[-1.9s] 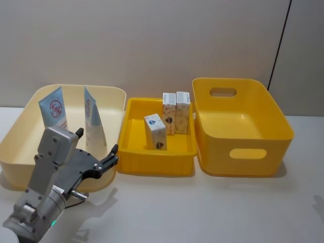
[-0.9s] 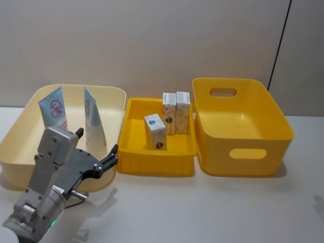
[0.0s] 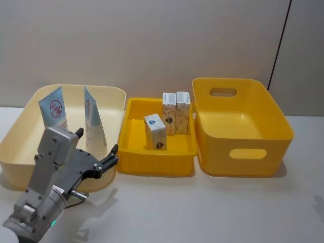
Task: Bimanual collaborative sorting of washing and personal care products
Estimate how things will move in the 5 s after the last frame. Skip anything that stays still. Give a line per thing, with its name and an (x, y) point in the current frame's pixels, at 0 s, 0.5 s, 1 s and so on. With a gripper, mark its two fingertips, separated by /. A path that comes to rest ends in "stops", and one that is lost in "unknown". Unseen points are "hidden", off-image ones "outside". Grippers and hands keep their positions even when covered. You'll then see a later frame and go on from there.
robot's right gripper: outside outside (313, 110)/outside (278, 106)/(297, 113) (254, 112)/(272, 115) (231, 118)/(254, 114) (203, 110)/(230, 105) (194, 106)/(223, 100) (179, 107)/(209, 100) (164, 118)/(194, 112) (156, 128)/(186, 122)

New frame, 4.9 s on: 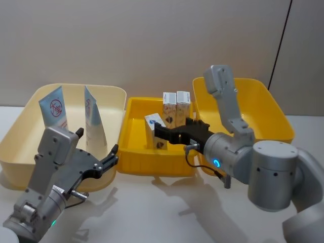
small white carton with blue logo: (155, 134) (155, 134) (155, 134) (155, 134) (158, 133) (157, 133) (158, 133) (159, 133) (161, 132) (160, 123) (161, 89)
robot's right gripper: (157, 127)/(187, 121) (154, 129)/(184, 123) (150, 130)/(180, 124) (143, 131)/(174, 124) (157, 125)/(188, 118) (153, 126)/(183, 119) (148, 132)/(178, 126) (153, 132)/(171, 129) (155, 133)/(168, 130) (154, 122)/(167, 120) (156, 84)/(170, 82)

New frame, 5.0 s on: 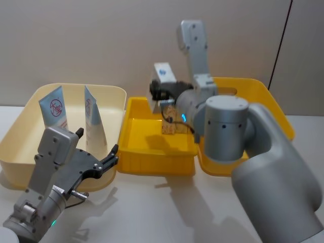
small white carton with blue logo: (161, 89) (191, 51) (231, 37) (249, 53) (246, 106) (238, 141) (226, 137) stops
robot's left gripper: (82, 127)/(115, 144) (82, 127)/(115, 144) (82, 127)/(115, 144) (82, 127)/(115, 144) (82, 127)/(115, 144) (82, 127)/(115, 144) (82, 127)/(115, 144) (82, 127)/(115, 144) (81, 123)/(114, 139) (81, 111)/(114, 127) (83, 107)/(115, 121)
robot's right gripper: (156, 84)/(170, 82) (183, 42)/(198, 41) (226, 29)/(242, 29) (246, 46)/(261, 47) (235, 78)/(250, 78) (212, 103)/(242, 101) (207, 110)/(238, 108) (206, 113)/(237, 111) stops

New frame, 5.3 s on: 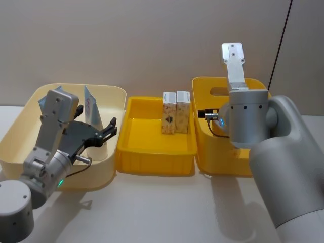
blue and white tube: (95, 126) (95, 126) (95, 126) (94, 126) (93, 125) (91, 125) (91, 125) (92, 120) (96, 98) (109, 71) (124, 43)
robot's left gripper: (81, 104)/(113, 117) (84, 103)/(115, 115) (81, 105)/(111, 118) (77, 108)/(107, 120) (82, 111)/(100, 118) (85, 113)/(95, 117) (86, 113)/(95, 117) (86, 113)/(95, 117) (91, 89)/(100, 93) (105, 47)/(115, 52) (121, 20)/(131, 26)
robot's right gripper: (206, 113)/(237, 111) (206, 113)/(237, 111) (206, 113)/(237, 111) (206, 113)/(237, 111) (206, 113)/(237, 111) (206, 113)/(237, 111) (206, 113)/(237, 111) (206, 113)/(237, 111) (206, 113)/(237, 111) (206, 113)/(237, 111) (207, 93)/(238, 92)

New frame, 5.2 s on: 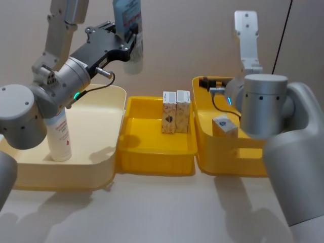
blue and white tube: (130, 32) (134, 32) (136, 36) (137, 38) (140, 41) (143, 43) (144, 45) (145, 46) (145, 48) (145, 49) (145, 51)
robot's left gripper: (125, 17)/(135, 22) (128, 18)/(138, 23) (130, 22)/(140, 27) (133, 25)/(142, 30) (135, 27)/(144, 31) (139, 30)/(148, 34) (140, 32)/(149, 35) (140, 32)/(149, 36) (139, 36)/(148, 39) (140, 39)/(149, 43) (140, 42)/(149, 46)
robot's right gripper: (207, 81)/(239, 80) (205, 48)/(239, 47) (197, 55)/(231, 49) (184, 74)/(215, 60) (169, 88)/(196, 68) (159, 85)/(187, 67) (146, 92)/(172, 74) (143, 105)/(166, 84) (147, 91)/(172, 71) (142, 85)/(168, 67) (134, 85)/(160, 67)

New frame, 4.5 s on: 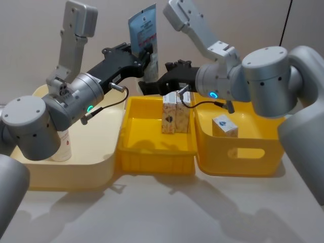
blue and white tube: (145, 49) (145, 51) (144, 53) (143, 54) (143, 55) (142, 56) (142, 56) (142, 56) (142, 56) (147, 58) (161, 61)
robot's left gripper: (140, 39)/(149, 43) (140, 42)/(149, 46) (139, 44)/(148, 48) (138, 44)/(148, 48) (139, 44)/(148, 48) (139, 44)/(148, 48) (139, 44)/(148, 48) (139, 44)/(148, 48) (136, 42)/(154, 49) (129, 40)/(160, 52) (129, 40)/(160, 52)
robot's right gripper: (142, 85)/(168, 67) (134, 85)/(160, 67) (130, 85)/(156, 68) (122, 88)/(148, 72) (120, 86)/(146, 71) (123, 84)/(141, 73) (123, 84)/(141, 73) (123, 84)/(141, 73) (123, 84)/(140, 73) (127, 85)/(144, 74) (150, 91)/(166, 78)

